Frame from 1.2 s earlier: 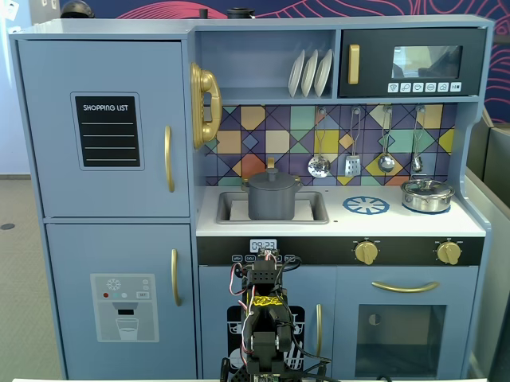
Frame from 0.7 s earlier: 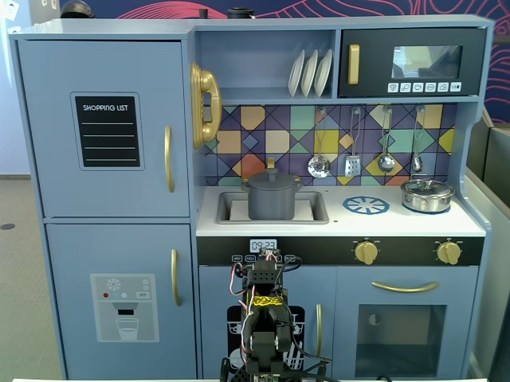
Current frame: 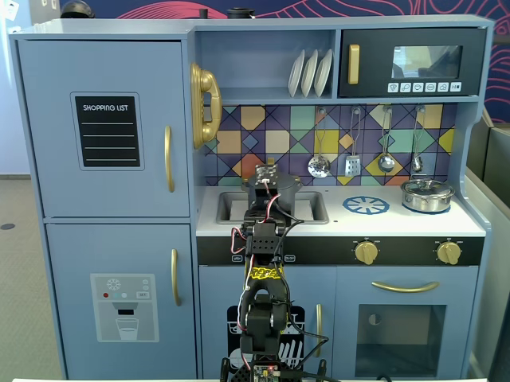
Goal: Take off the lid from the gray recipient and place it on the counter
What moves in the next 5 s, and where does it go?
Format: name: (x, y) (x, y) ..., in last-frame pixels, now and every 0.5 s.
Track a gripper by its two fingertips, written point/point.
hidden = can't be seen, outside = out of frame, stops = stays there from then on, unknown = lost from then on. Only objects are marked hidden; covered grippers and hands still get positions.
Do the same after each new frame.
gray pot lid: (272, 179) (272, 179) (272, 179) (272, 179) (272, 179) (272, 179) (272, 179) (275, 175) (280, 167) (323, 170) (349, 186)
black robot gripper: (265, 194)/(271, 194) (265, 183)/(277, 183) (266, 176)/(284, 176) (266, 173)/(288, 173) (266, 171)/(285, 172) (267, 172)/(280, 172) (267, 172)/(277, 172) (271, 168)/(278, 168) (277, 160)/(284, 160) (318, 163)/(326, 164) (345, 178)/(353, 180)

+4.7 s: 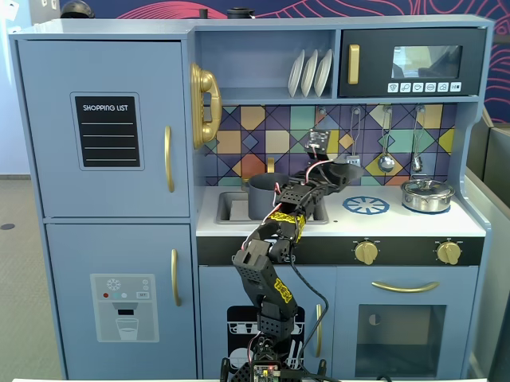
gray pot lid: (339, 173) (355, 195) (355, 202) (354, 210) (354, 217) stops
black robot gripper: (335, 165)/(343, 166) (351, 187)/(359, 189) (351, 195)/(359, 197) (351, 202)/(359, 205) (351, 210)/(359, 213) (349, 208)/(368, 211) (328, 192)/(353, 191) (299, 213)/(319, 212) (270, 244)/(282, 244) (263, 278)/(269, 278) (267, 276)/(273, 276)

